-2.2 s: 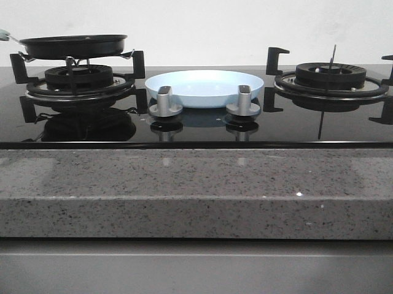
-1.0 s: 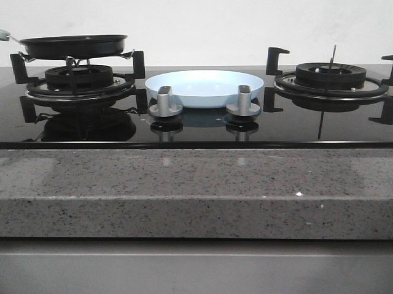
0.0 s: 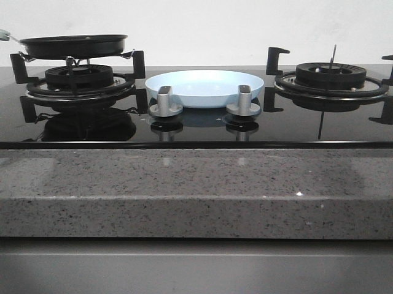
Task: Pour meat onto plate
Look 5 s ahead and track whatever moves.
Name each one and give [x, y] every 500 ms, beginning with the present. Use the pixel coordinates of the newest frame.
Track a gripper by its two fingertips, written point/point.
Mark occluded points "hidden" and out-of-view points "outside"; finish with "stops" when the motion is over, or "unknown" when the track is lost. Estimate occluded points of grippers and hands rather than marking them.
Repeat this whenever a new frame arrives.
light blue plate: [204, 88] [204, 88] [204, 88] [204, 88] [204, 88] [204, 88] [204, 88] [204, 88] [203, 88] [198, 87] [200, 69]
robot's right gripper: outside outside outside outside outside/[307, 5] [236, 55]/[265, 63] [237, 72]/[265, 79] [236, 74]/[259, 80] [235, 74]/[256, 80] [242, 80]/[244, 81] [243, 73]/[245, 74]

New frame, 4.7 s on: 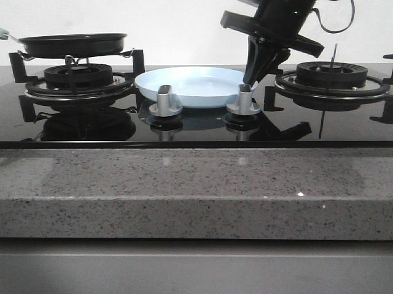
light blue plate: [196, 87] [202, 58] [207, 59] [208, 73] [207, 85] stops
robot's right gripper: [243, 81]/[244, 81] [249, 54]/[251, 55] [265, 17]/[267, 18] [265, 68]/[267, 69] stops

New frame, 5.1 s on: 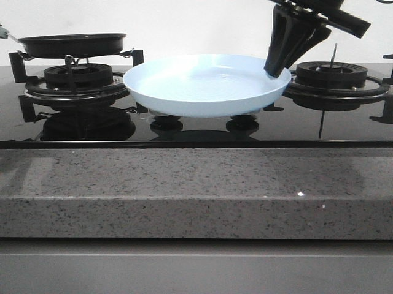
black frying pan: [73, 47] [76, 44] [65, 35] [116, 21] [160, 9] [173, 11] [179, 12] [168, 5] [182, 2] [187, 0] [194, 1]
brown meat pieces: hidden hidden [64, 33] [120, 20] [168, 11] [179, 25] [191, 53] [189, 75] [190, 84] stops

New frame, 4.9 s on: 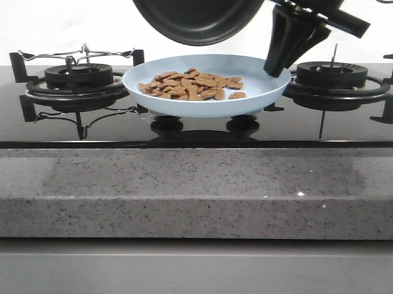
black frying pan: [198, 1] [179, 0] hidden hidden [62, 31] [65, 34] [70, 40] [73, 44] stops

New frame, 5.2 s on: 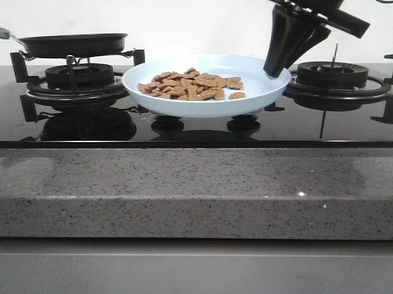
light blue plate: [207, 85] [207, 85] [207, 85] [207, 85] [206, 85] [199, 53] [203, 60] [204, 75] [204, 82] [203, 88] [203, 88]
brown meat pieces: [191, 86] [191, 86] [191, 86] [191, 86] [190, 86] [185, 54] [191, 61] [192, 77] [193, 83] [196, 86] [196, 86]
robot's right gripper: [264, 68]/[266, 69] [264, 68]/[266, 69] [264, 68]/[266, 69] [264, 68]/[266, 69] [264, 68]/[265, 69] [257, 24]/[259, 24] [251, 55]/[252, 55] [249, 64]/[251, 65] [248, 64]/[253, 66] [244, 52]/[262, 59] outside

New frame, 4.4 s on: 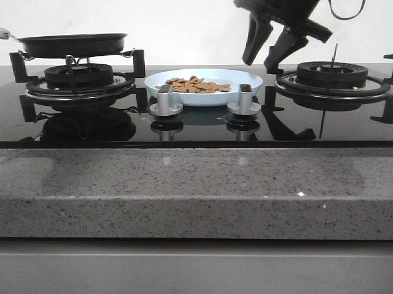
robot's right gripper: [243, 57]/[261, 65] outside outside outside outside outside outside outside outside stops

